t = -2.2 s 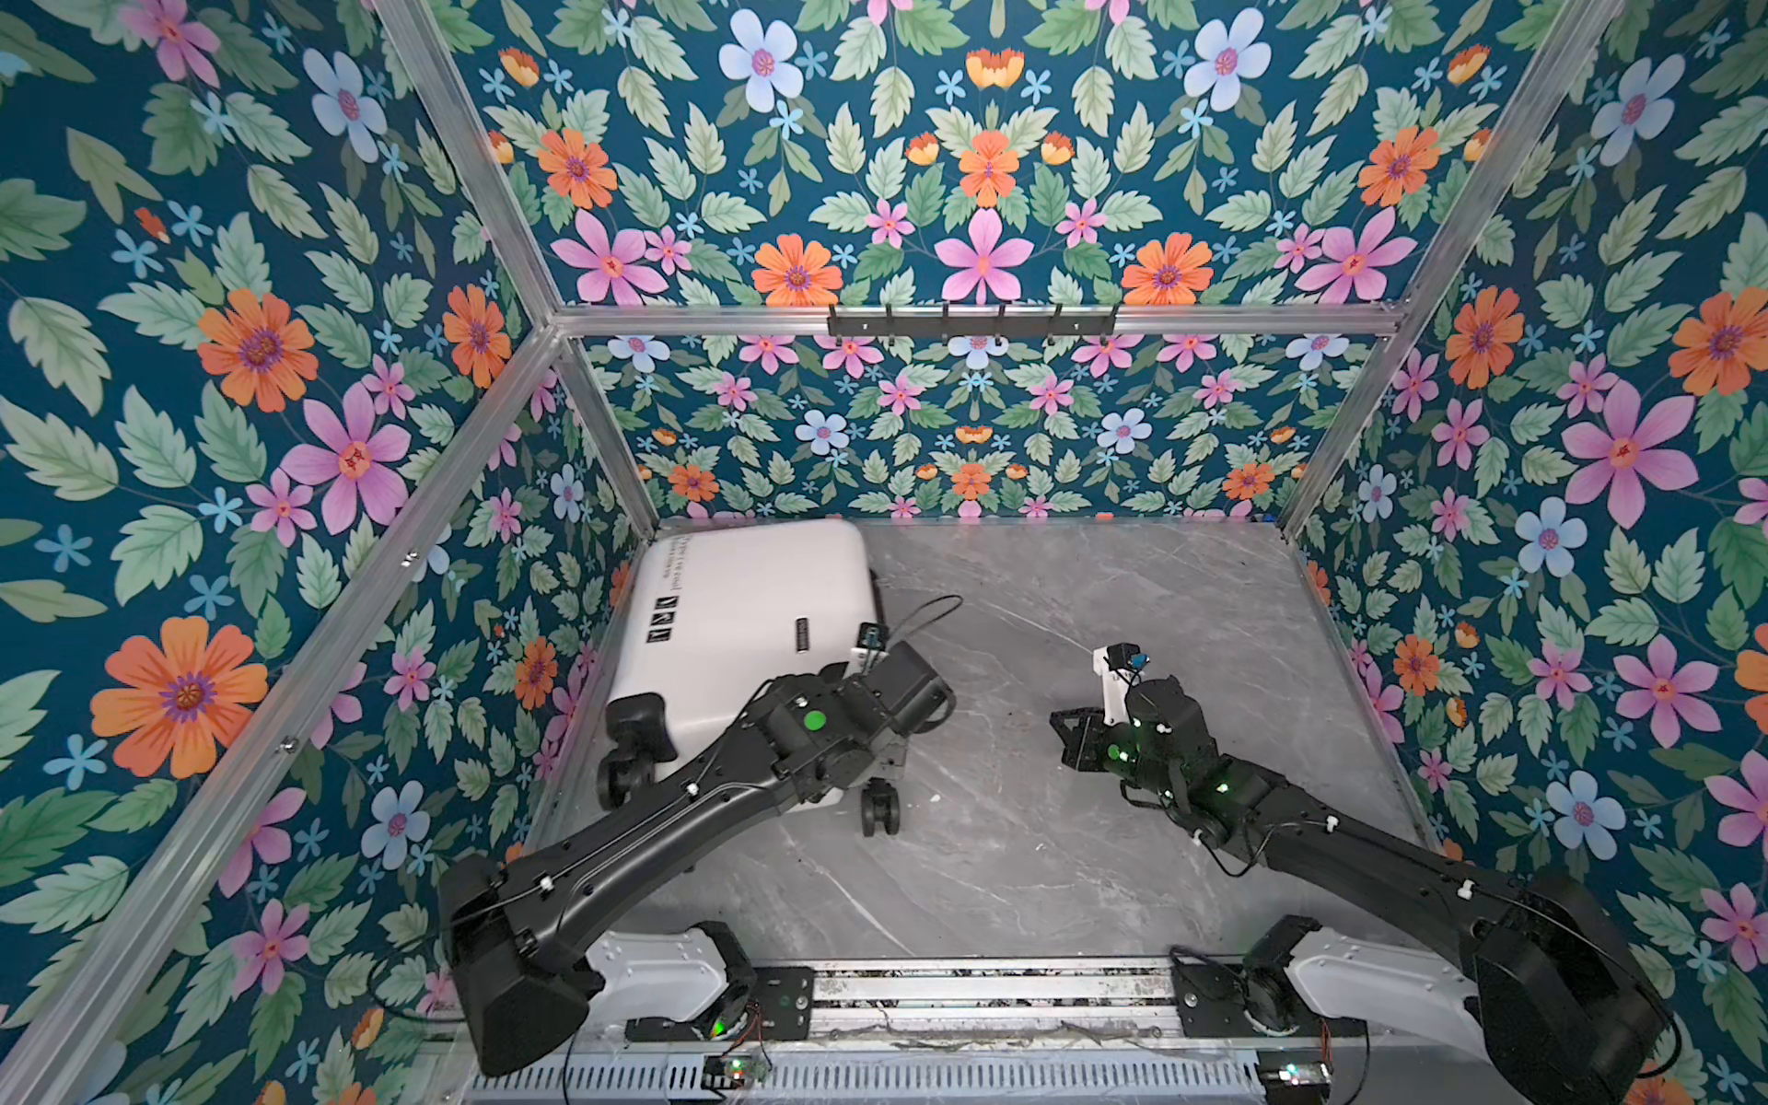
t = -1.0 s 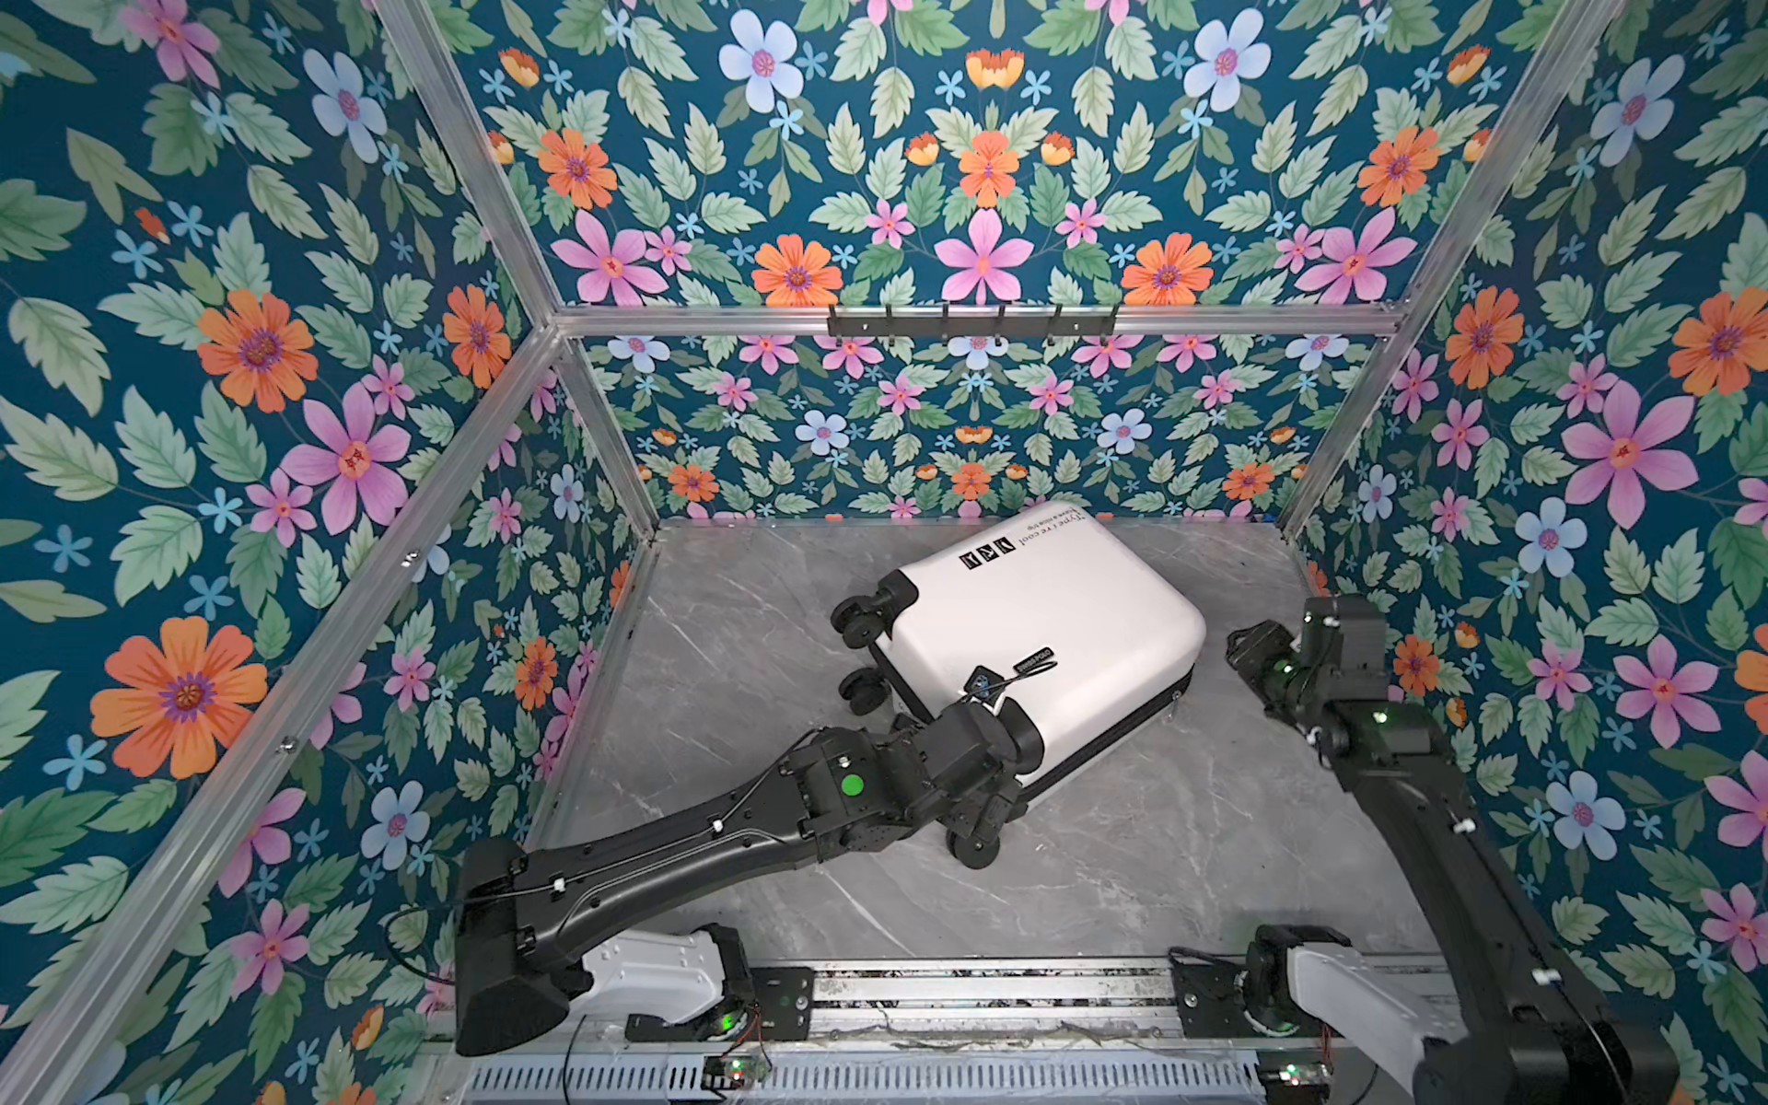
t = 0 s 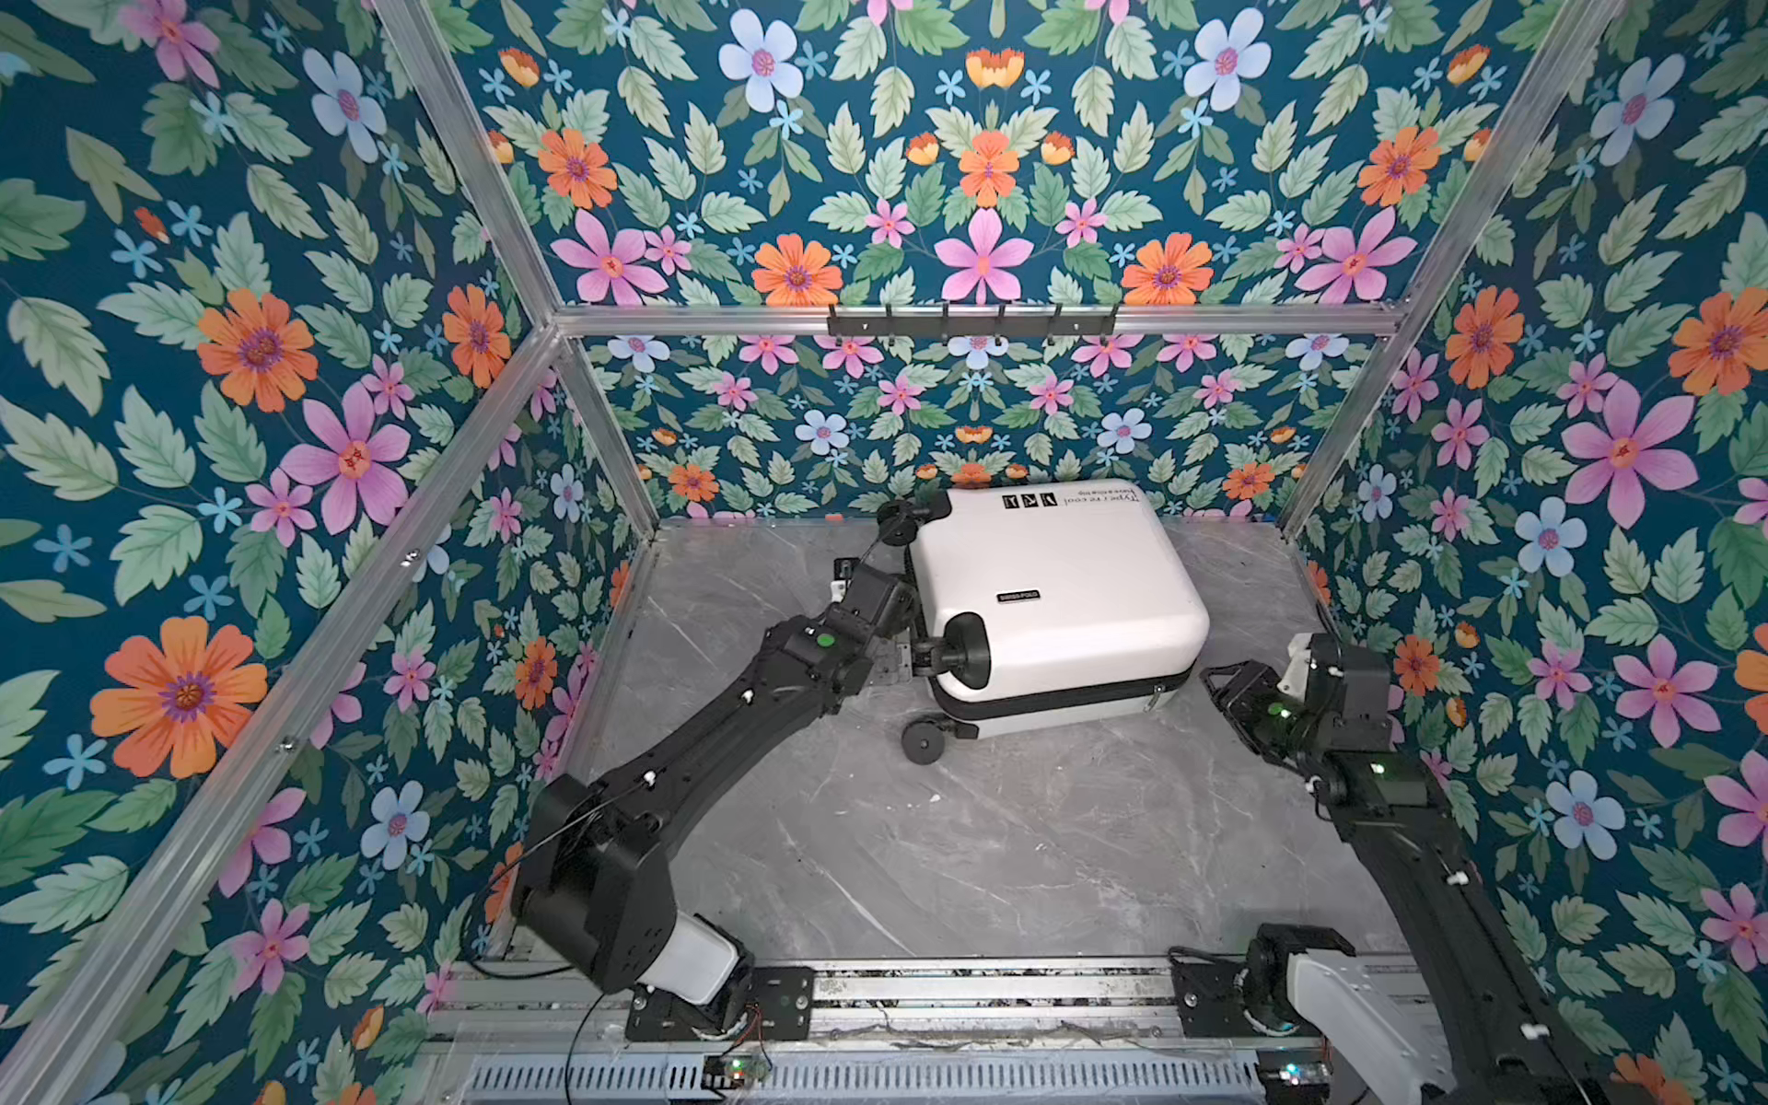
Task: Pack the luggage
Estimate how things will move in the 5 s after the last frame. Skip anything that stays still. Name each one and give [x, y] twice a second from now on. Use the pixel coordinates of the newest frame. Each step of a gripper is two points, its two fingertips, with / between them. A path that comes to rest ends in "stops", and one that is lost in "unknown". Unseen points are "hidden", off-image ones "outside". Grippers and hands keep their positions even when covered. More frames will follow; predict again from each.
white suitcase with black wheels: [1050, 608] [1113, 594] [1112, 594] [1072, 601] [975, 618] [951, 622] stops
robot's left gripper: [829, 657]/[896, 654] [842, 620]/[909, 609] [831, 645]/[898, 617] [847, 648]/[907, 611] [785, 647]/[850, 611] [775, 713]/[832, 662] [807, 741]/[814, 672] [828, 716]/[825, 648] [830, 697]/[828, 673] [831, 686]/[830, 657] [832, 687]/[831, 658]
robot's right gripper: [1201, 673]/[1219, 696] [1236, 686]/[1259, 717] [1279, 559]/[1298, 589] [1210, 542]/[1226, 565] [1135, 618]/[1153, 638] [1166, 697]/[1189, 713] [1077, 763]/[1106, 762] [1059, 744]/[1090, 743] [1073, 753]/[1107, 752] [1073, 766]/[1116, 768] [1045, 714]/[1080, 718]

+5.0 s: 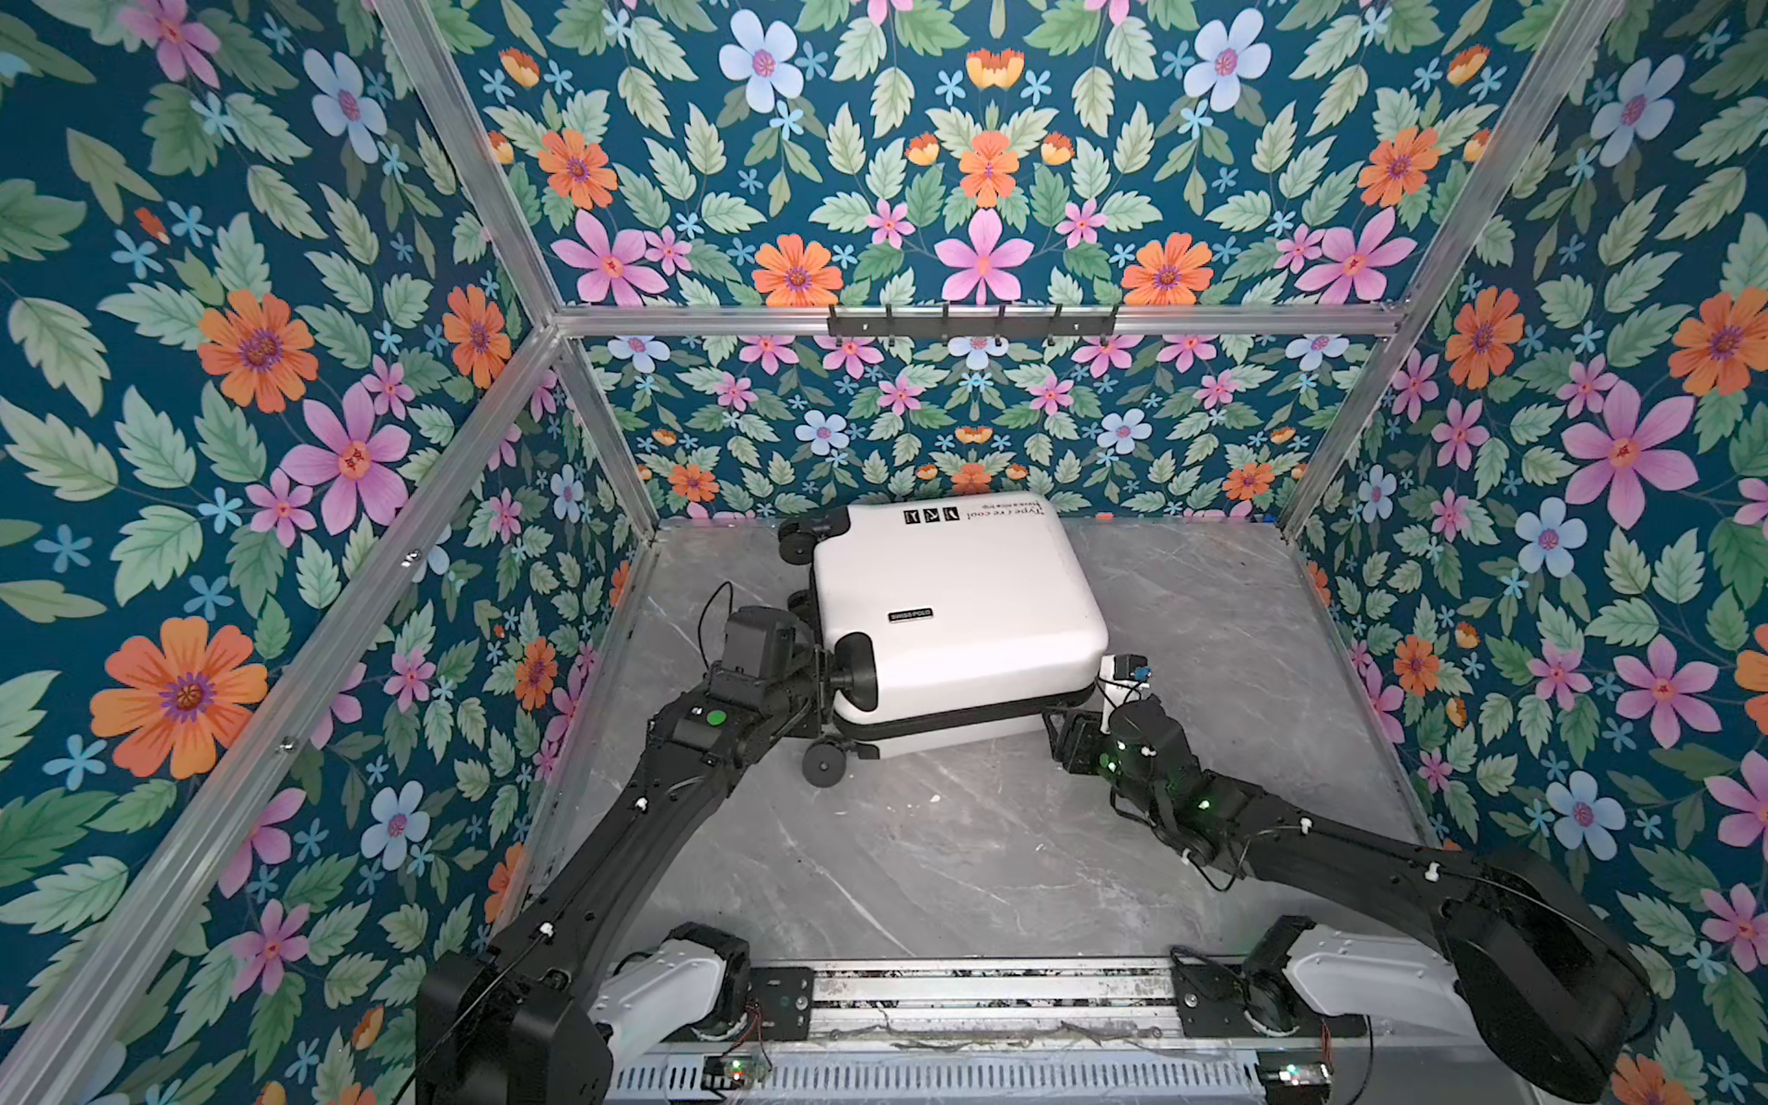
robot's left gripper: [832, 687]/[831, 658] [833, 690]/[832, 660] [832, 689]/[831, 659] [832, 689]/[831, 659] [833, 688]/[832, 658] [836, 688]/[835, 658] [830, 673]/[831, 643] [814, 660]/[824, 629] [796, 677]/[812, 645] [784, 683]/[803, 651] [740, 679]/[741, 677]
robot's right gripper: [1045, 714]/[1080, 718] [1045, 709]/[1067, 714] [1044, 716]/[1068, 720] [1041, 718]/[1066, 720] [1037, 706]/[1051, 707] [1053, 704]/[1054, 704] [1058, 702]/[1059, 703] [1066, 698]/[1067, 698] [1078, 695]/[1079, 695] [1073, 687]/[1074, 687] [1123, 679]/[1124, 679]

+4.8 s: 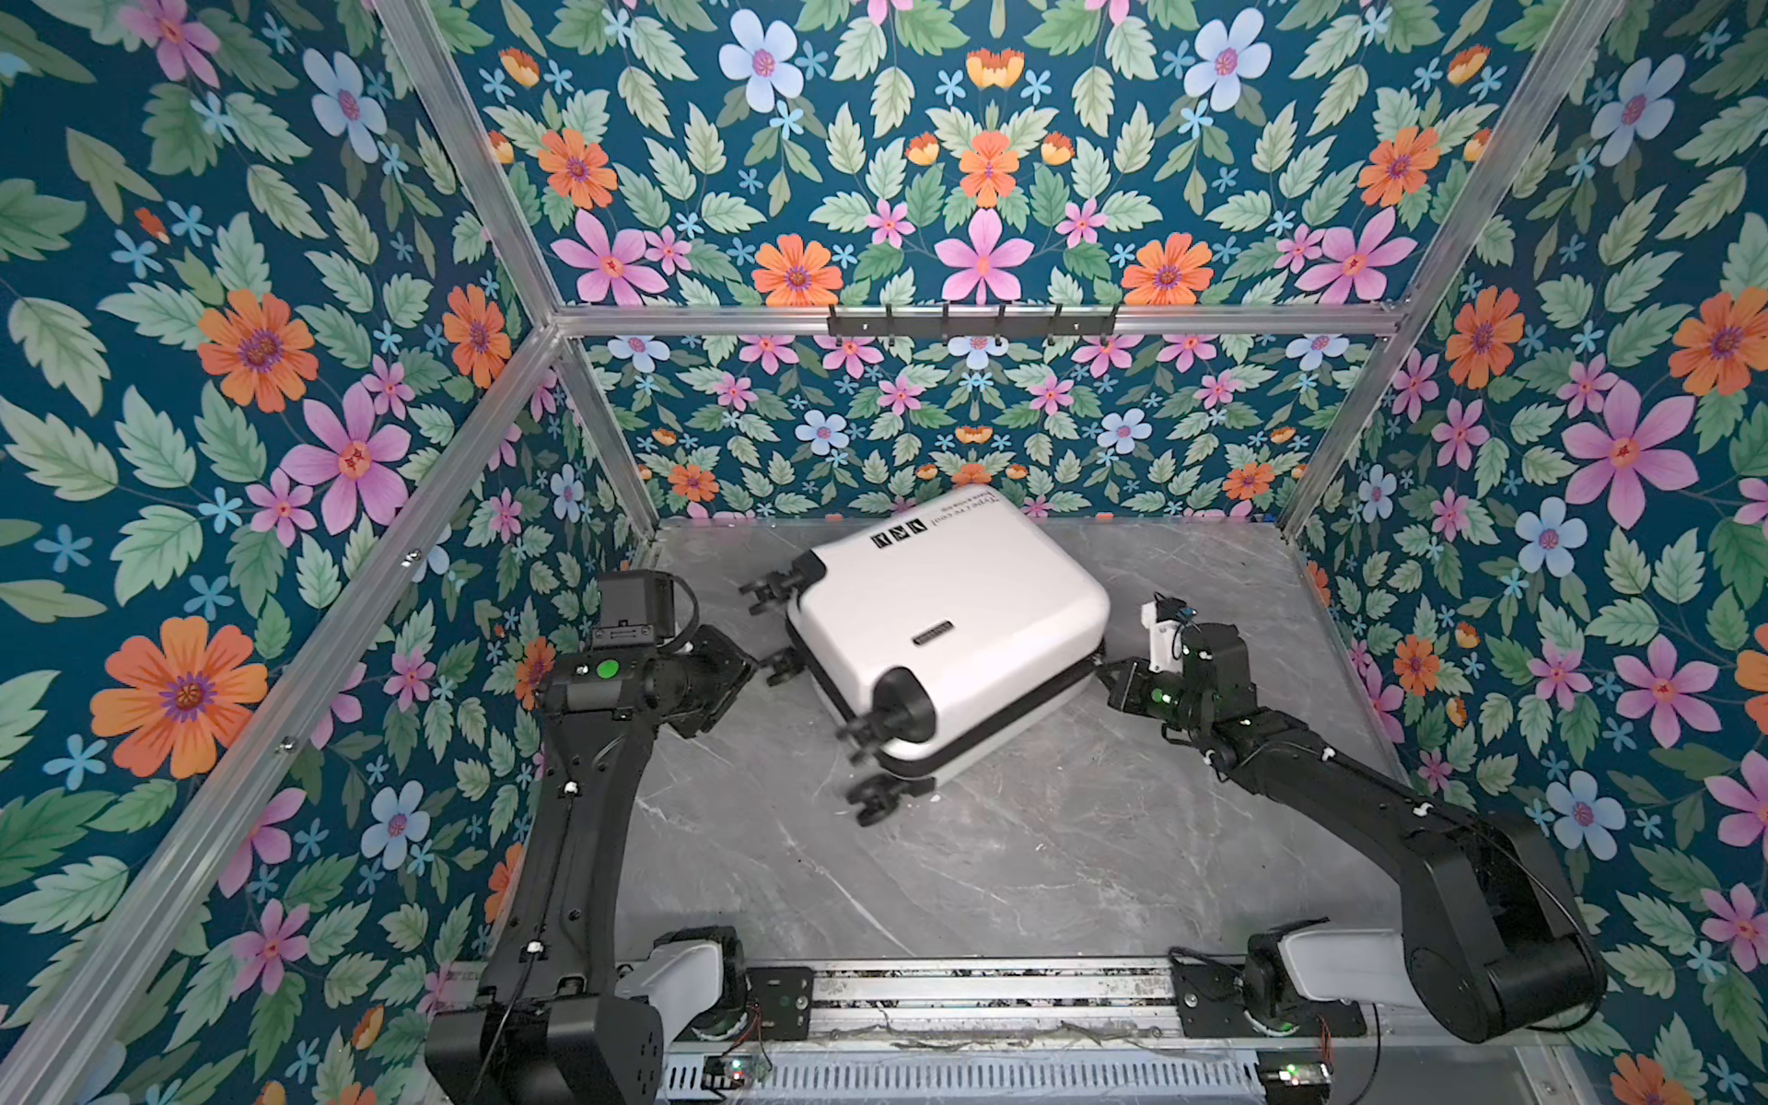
white suitcase with black wheels: [939, 633] [950, 652] [945, 657] [917, 644] [889, 630] [894, 613] [889, 611] [889, 609] [887, 599] [896, 597] [923, 605]
robot's left gripper: [742, 692]/[765, 663] [761, 672]/[792, 648] [874, 752]/[911, 738] [887, 780]/[922, 770] [808, 734]/[843, 721] [788, 672]/[825, 654] [740, 679]/[780, 645] [743, 648]/[777, 612] [744, 619]/[776, 585] [741, 575]/[772, 544] [790, 569]/[824, 543]
robot's right gripper: [1099, 669]/[1099, 669] [1100, 713]/[1102, 713] [1076, 739]/[1077, 739] [1052, 748]/[1053, 748] [1074, 754]/[1075, 755] [1008, 721]/[1026, 728] [1105, 618]/[1123, 644] [1046, 603]/[1058, 623] [1016, 625]/[1025, 640] [997, 668]/[999, 671] [993, 707]/[996, 712]

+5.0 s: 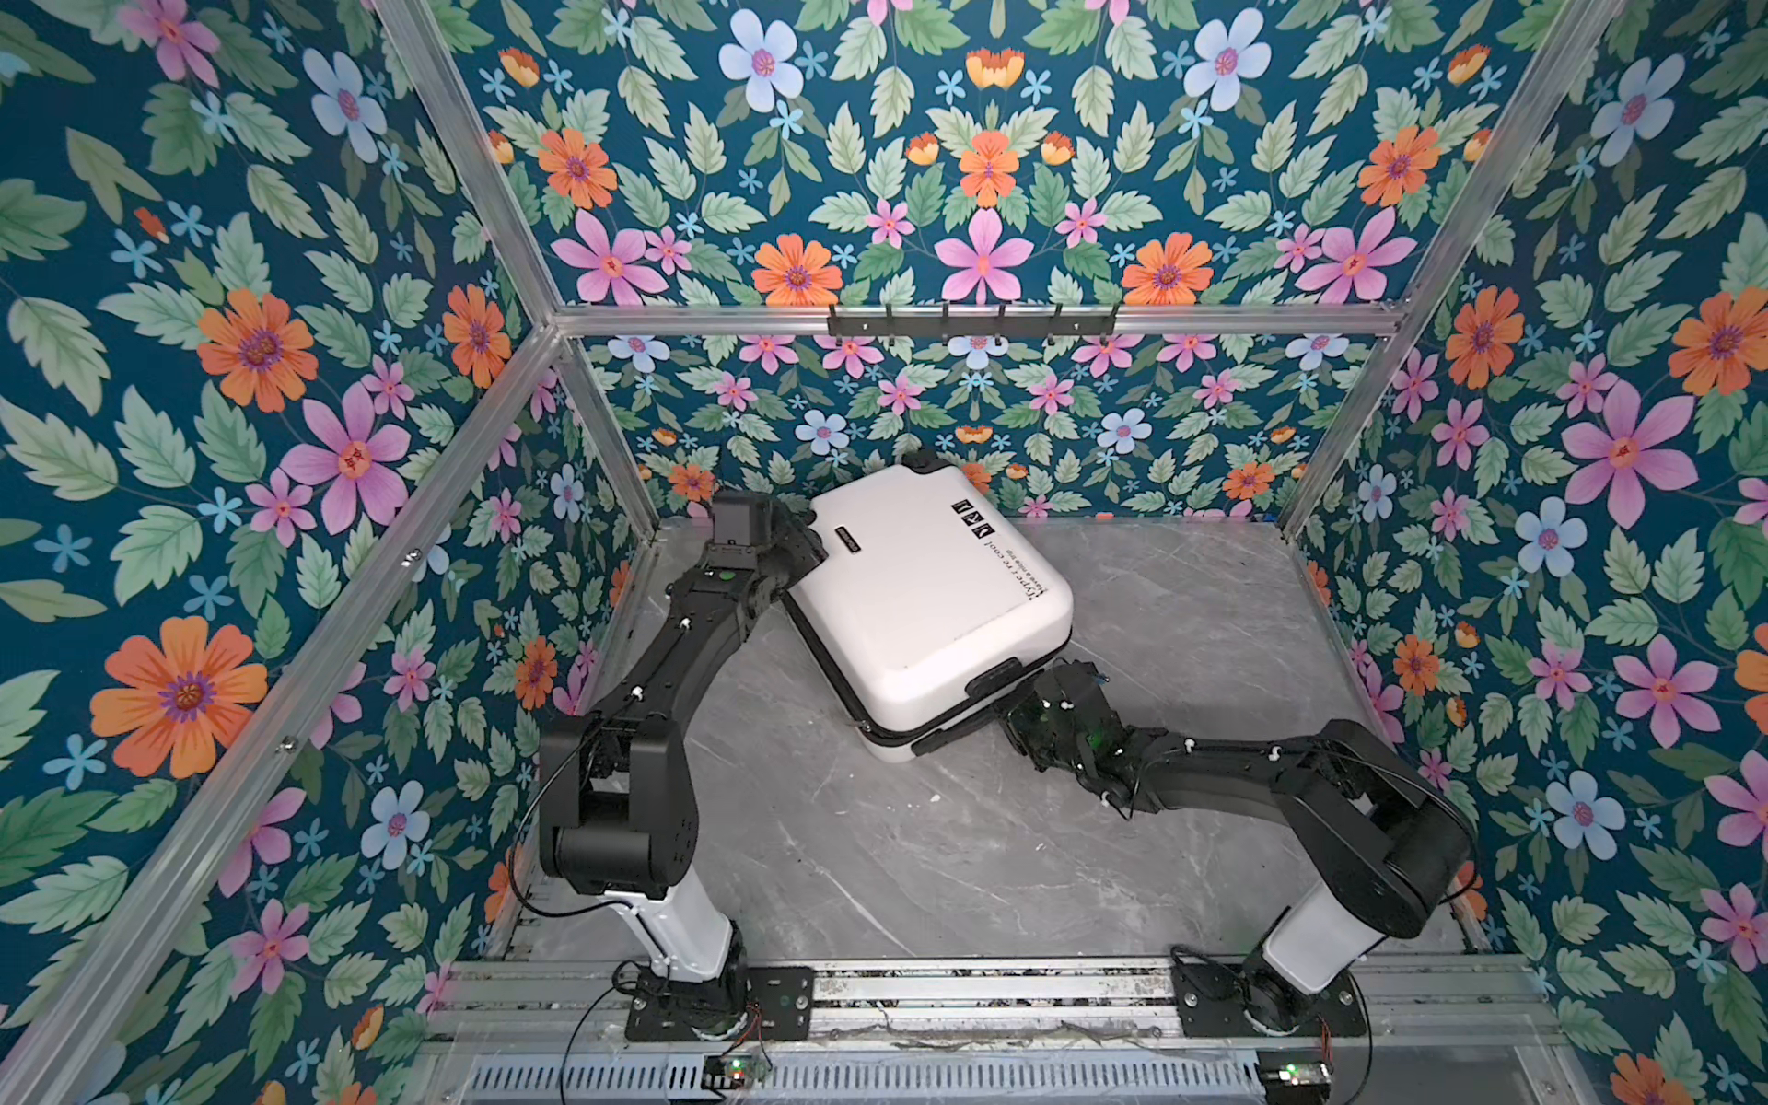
white suitcase with black wheels: [923, 605] [957, 610] [978, 613] stops
robot's left gripper: [790, 569]/[824, 543] [853, 562]/[889, 542] [803, 692]/[834, 669] [838, 748]/[848, 713] [864, 726]/[863, 698] [868, 712]/[866, 694] [869, 710]/[869, 704] [869, 707]/[869, 706] [870, 708]/[870, 707] [862, 721]/[862, 720] [870, 723]/[870, 722]
robot's right gripper: [993, 707]/[996, 712] [999, 740]/[1014, 763] [1077, 723]/[1103, 751] [1097, 696]/[1127, 725] [1110, 703]/[1139, 733] [1110, 707]/[1139, 737] [1113, 710]/[1141, 741] [1103, 712]/[1132, 742] [1062, 678]/[1086, 709] [1108, 673]/[1138, 698] [1009, 731]/[1045, 733]

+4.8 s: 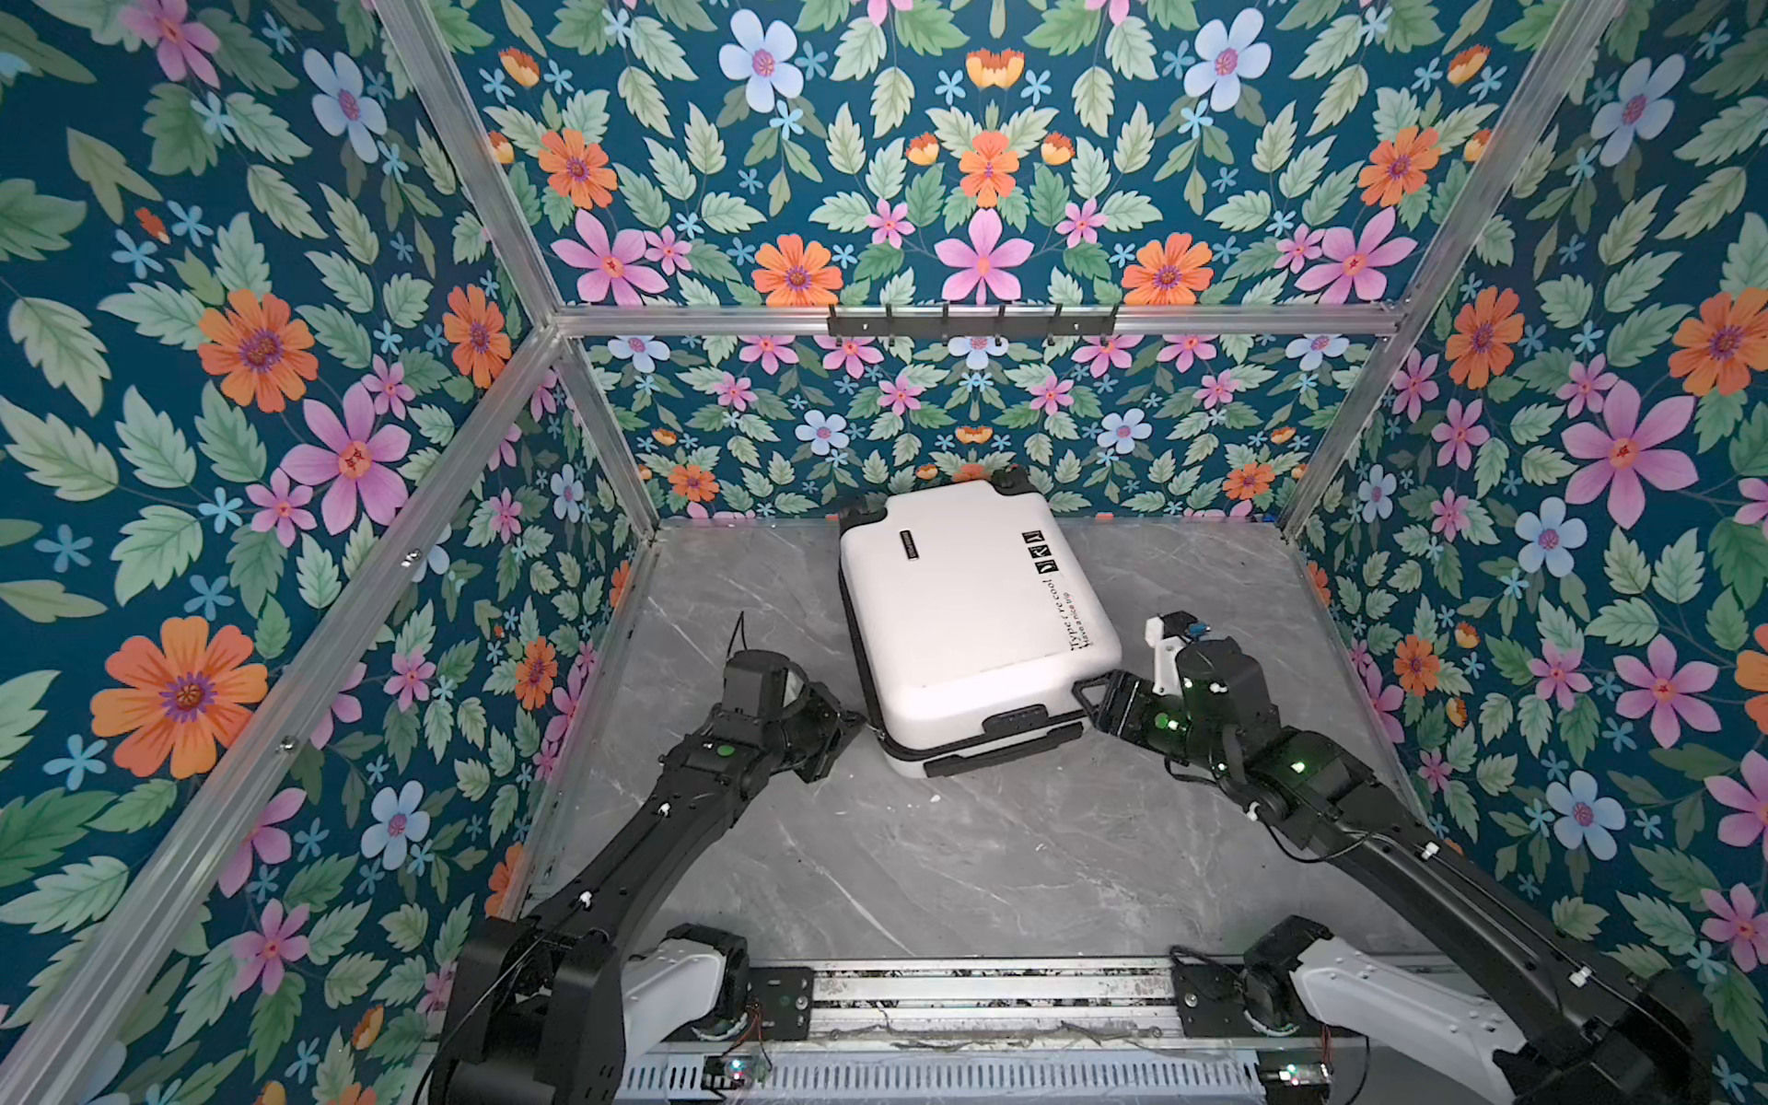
white suitcase with black wheels: [975, 619] [975, 622] [974, 619] [962, 612] [937, 602] [944, 606] [965, 611] stops
robot's left gripper: [866, 721]/[866, 721] [872, 724]/[872, 723] [876, 725]/[877, 724] [886, 732]/[886, 732] [908, 759]/[908, 759] [930, 752]/[931, 752] [974, 753]/[974, 752] [958, 725]/[965, 722] [797, 662]/[835, 632] [774, 666]/[804, 630] [777, 663]/[804, 627]
robot's right gripper: [1072, 689]/[1106, 702] [1001, 724]/[1038, 735] [1031, 696]/[1059, 730] [1007, 668]/[1023, 706] [983, 667]/[1000, 698] [1030, 704]/[1059, 731] [1063, 735]/[1083, 758] [1000, 743]/[1016, 764] [978, 753]/[1008, 767] stops

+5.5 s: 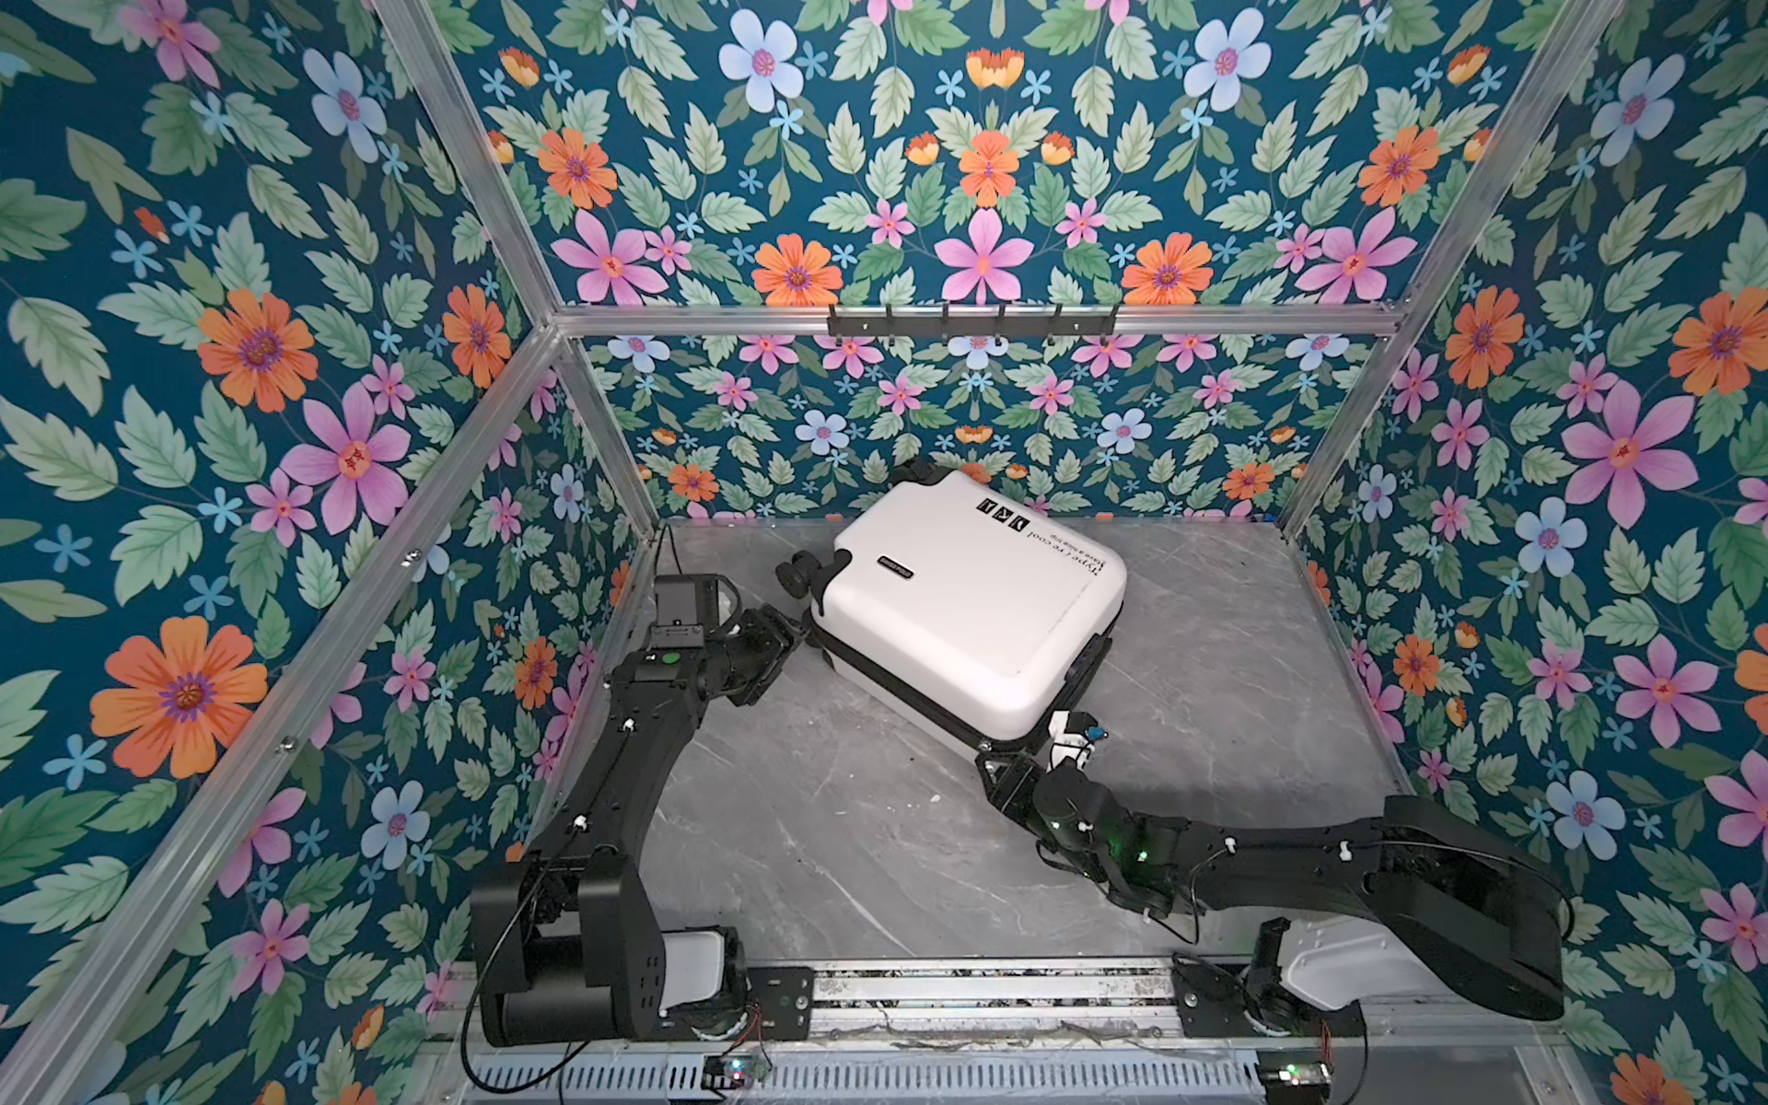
robot's left gripper: [781, 665]/[807, 628] [782, 666]/[808, 630] [782, 669]/[808, 632] [773, 663]/[799, 626] [776, 615]/[790, 571] [802, 577]/[815, 536] [815, 569]/[824, 546] [812, 588]/[823, 564] [818, 600]/[828, 577] [813, 598]/[823, 573] [761, 576]/[795, 539]
robot's right gripper: [979, 759]/[997, 771] [972, 750]/[988, 762] [974, 750]/[986, 759] [979, 745]/[980, 746] [977, 743]/[978, 744] [977, 744]/[978, 745] [986, 746]/[987, 747] [1051, 755]/[1052, 756] [1096, 726]/[1097, 727] [1091, 693]/[1092, 694] [1042, 714]/[1042, 715]

